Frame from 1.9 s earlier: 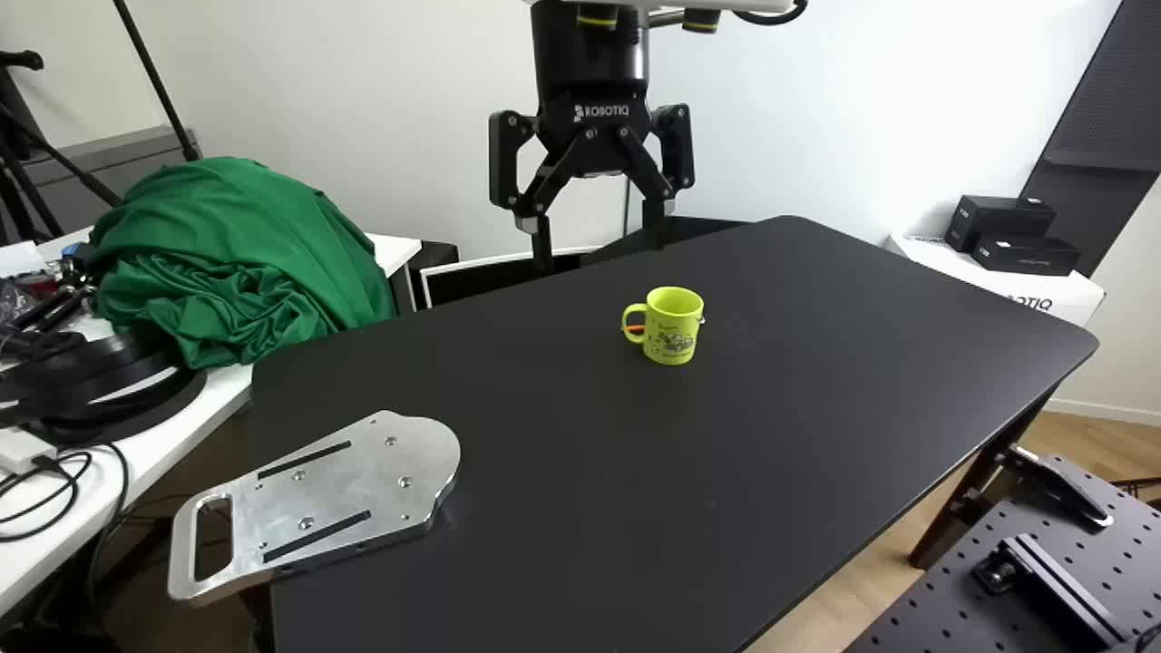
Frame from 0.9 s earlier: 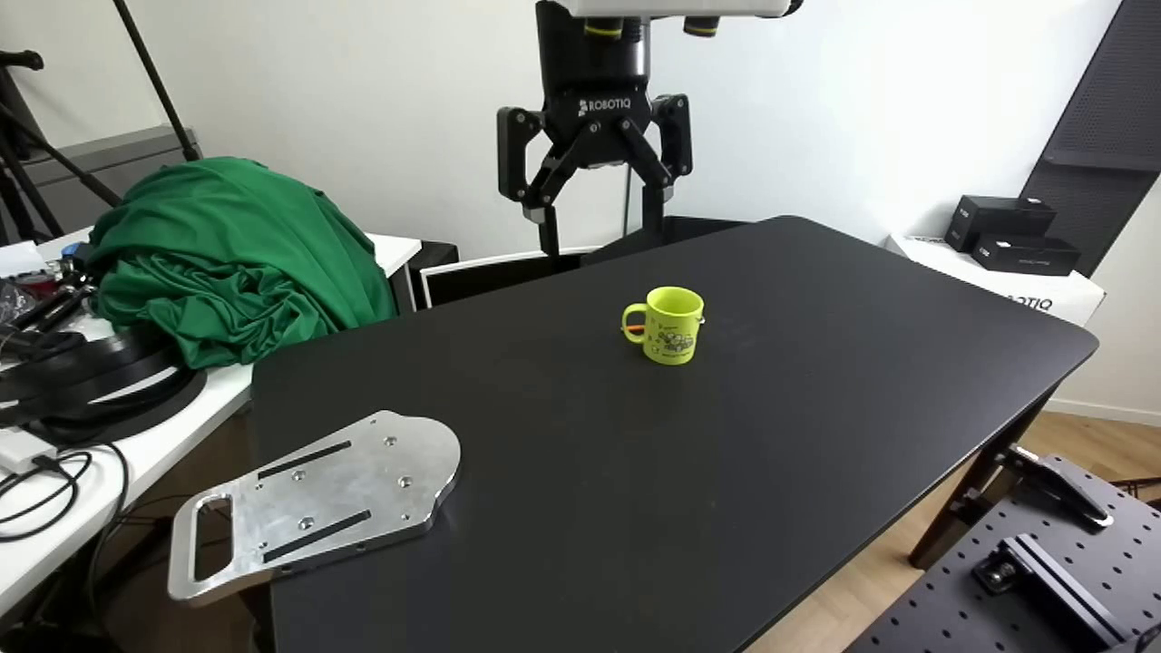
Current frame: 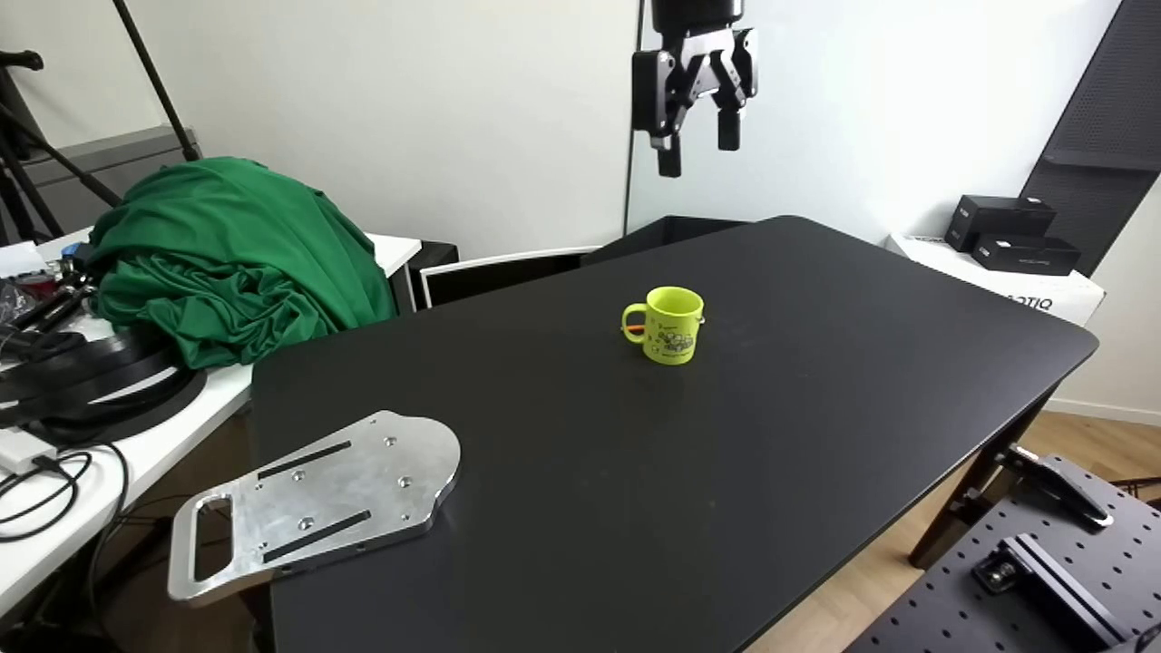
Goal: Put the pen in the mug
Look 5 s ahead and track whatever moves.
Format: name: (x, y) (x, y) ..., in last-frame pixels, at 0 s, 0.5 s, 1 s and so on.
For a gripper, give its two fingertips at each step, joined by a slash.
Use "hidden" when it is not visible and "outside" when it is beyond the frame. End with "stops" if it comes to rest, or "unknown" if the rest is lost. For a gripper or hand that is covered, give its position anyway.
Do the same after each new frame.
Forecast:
gripper: (725, 149)/(671, 174) (788, 113)/(778, 141) (765, 84)/(787, 111) (713, 88)/(745, 111) (701, 96)/(733, 118) (701, 96)/(733, 118) (701, 126)/(731, 148) (697, 171)/(724, 194) (693, 203)/(720, 226) (693, 206)/(720, 229) (709, 267)/(737, 289)

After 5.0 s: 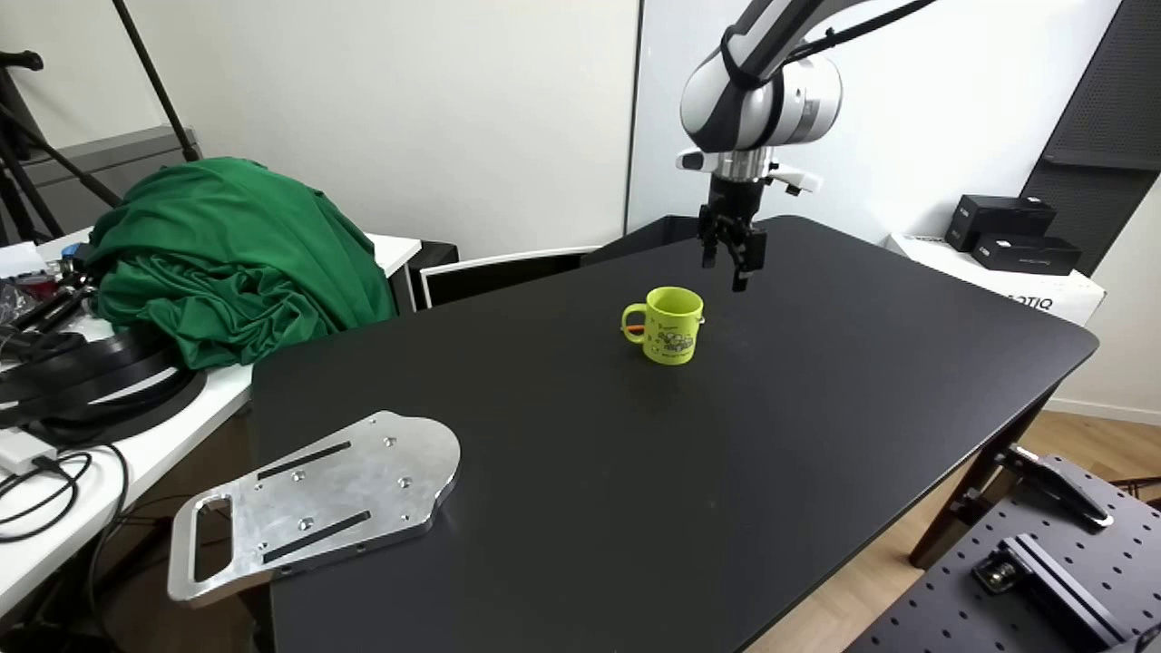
orange pen: (664, 326) (664, 326) (664, 326) (664, 326) (664, 326) (665, 326) (668, 326) (677, 331) (688, 324) (699, 289) (697, 255)
gripper: (709, 267)/(737, 289) (713, 297)/(739, 324) (698, 303)/(724, 332) (693, 309)/(719, 338) (693, 313)/(718, 342) (699, 319)/(723, 348) (701, 324)/(720, 348) (706, 330)/(713, 338) (716, 325)/(721, 331) (734, 280)/(739, 284) (735, 225)/(742, 229)

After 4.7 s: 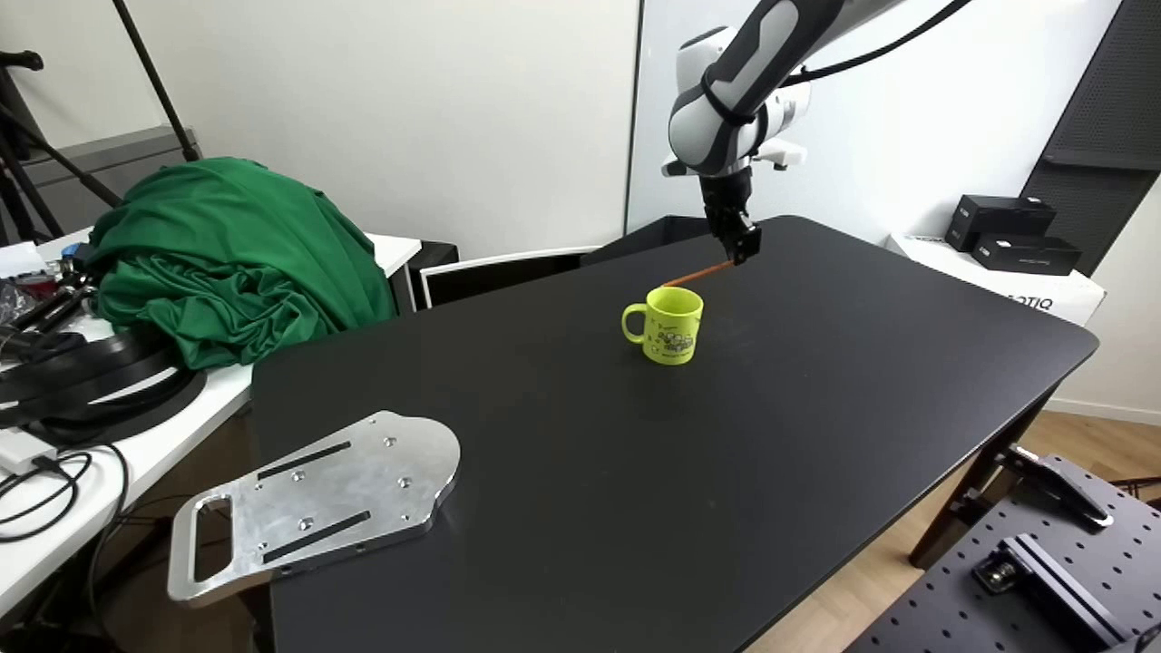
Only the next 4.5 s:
orange pen: (702, 274) (694, 245) (687, 216) (692, 216) (702, 231) (707, 258) (706, 277) (704, 296) (700, 309) (698, 310)
gripper: (735, 261)/(741, 266) (731, 210)/(738, 213) (715, 186)/(723, 189) (718, 180)/(726, 182) (728, 193)/(737, 194) (727, 222)/(736, 223) (728, 247)/(738, 247) (720, 268)/(730, 269) (713, 275)/(734, 277) (693, 253)/(736, 259)

